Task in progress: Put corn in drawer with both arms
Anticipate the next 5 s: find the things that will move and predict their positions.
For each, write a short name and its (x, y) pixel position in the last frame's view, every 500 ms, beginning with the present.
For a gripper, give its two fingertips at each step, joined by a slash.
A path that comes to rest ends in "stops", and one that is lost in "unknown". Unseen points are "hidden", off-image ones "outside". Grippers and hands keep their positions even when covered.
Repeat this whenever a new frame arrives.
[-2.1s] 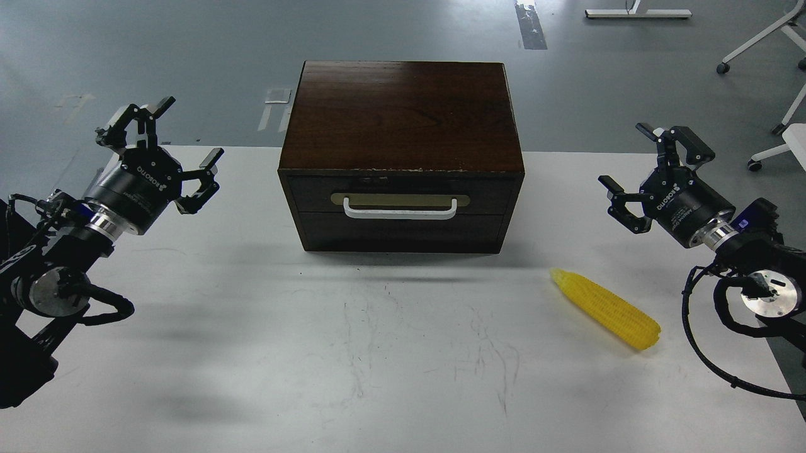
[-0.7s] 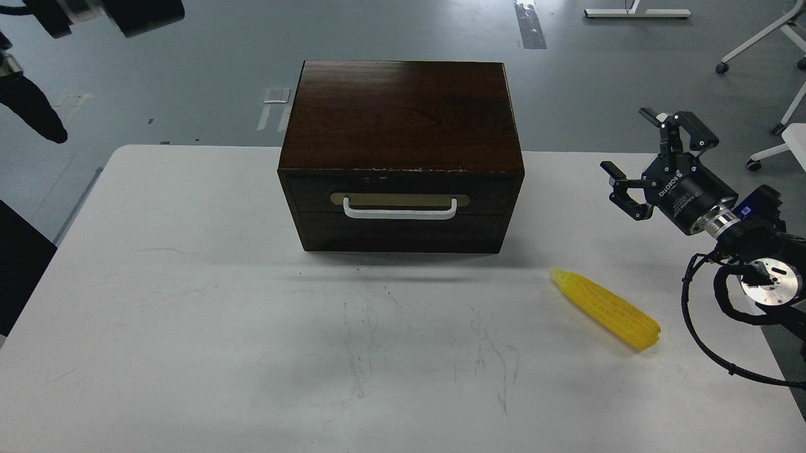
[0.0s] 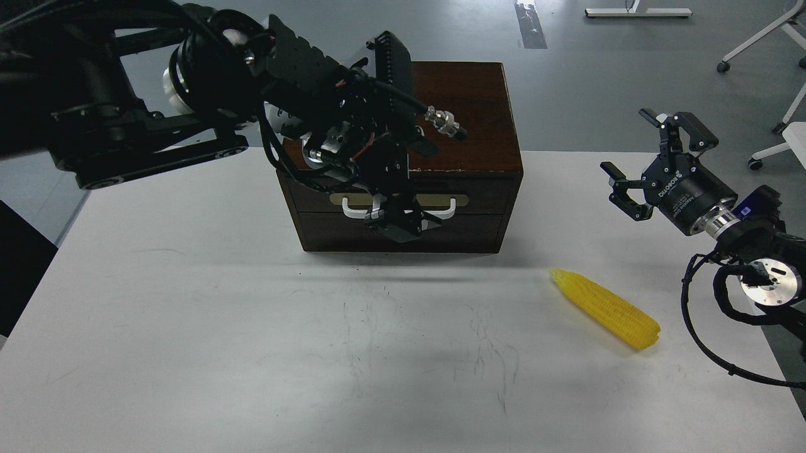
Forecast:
dark wooden drawer with white handle: (401, 191) (401, 191) (401, 191) (401, 191) (401, 191) (401, 191) (401, 192) (401, 198) (400, 214) (399, 229) (399, 233)
robot's left gripper: (430, 213)/(426, 148) (399, 235)/(402, 174) (388, 237)/(392, 179) (389, 244)/(392, 187) (393, 247)/(396, 191) (395, 253)/(398, 197) (398, 261)/(402, 205) (406, 286)/(413, 228) (408, 318)/(421, 258) (401, 336)/(418, 275) (398, 325)/(413, 263)

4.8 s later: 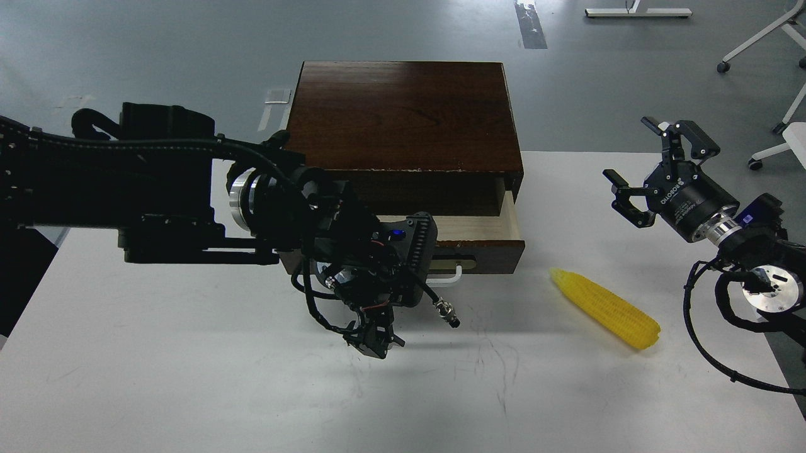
robot's left gripper: (400, 337)/(416, 275) (396, 318)/(411, 256) (406, 295)/(413, 223) (431, 40)/(401, 52) outside/(229, 28) (171, 2)/(222, 64) outside/(224, 52) outside/(239, 57) outside/(235, 56) outside/(231, 50) outside/(232, 50)
robot's right gripper: (653, 110)/(615, 159) (652, 111)/(615, 159) (656, 113)/(619, 161) (663, 113)/(625, 161) (663, 122)/(637, 172) (612, 181)/(635, 202) (615, 264)/(651, 255) (619, 272)/(656, 262) (623, 277)/(661, 266) (616, 287)/(652, 272) (609, 290)/(645, 274)

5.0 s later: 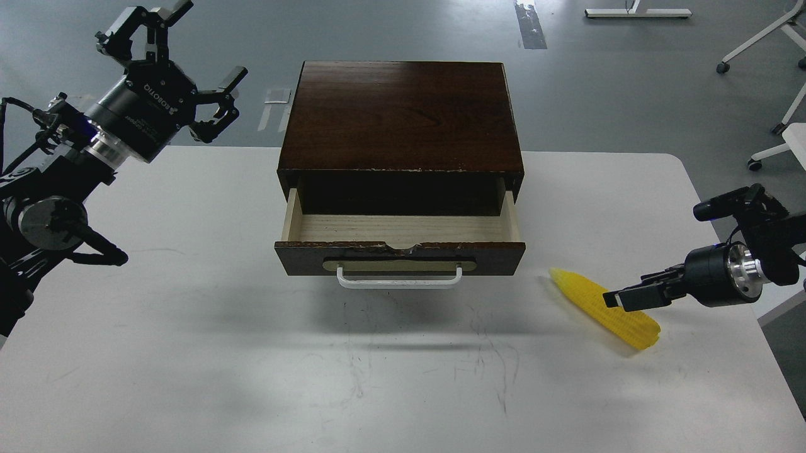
yellow corn cob: (607, 310) (607, 310) (607, 310) (606, 309) (607, 276) (580, 169) (458, 177) (403, 187) (398, 199) (397, 202) (397, 206)
robot's left gripper: outside/(232, 50) outside/(234, 50) outside/(228, 44) outside/(226, 42) outside/(224, 40) outside/(223, 38) outside/(217, 35) outside/(204, 31) outside/(201, 32) stops
robot's right gripper: (609, 290)/(645, 274) (609, 291)/(645, 275) (595, 299)/(630, 281) (599, 308)/(627, 292) (613, 302)/(614, 302) (595, 134)/(596, 133) (453, 161)/(453, 160) (414, 187)/(415, 183) (419, 210)/(422, 189) (419, 217)/(423, 185) (419, 214)/(425, 175)

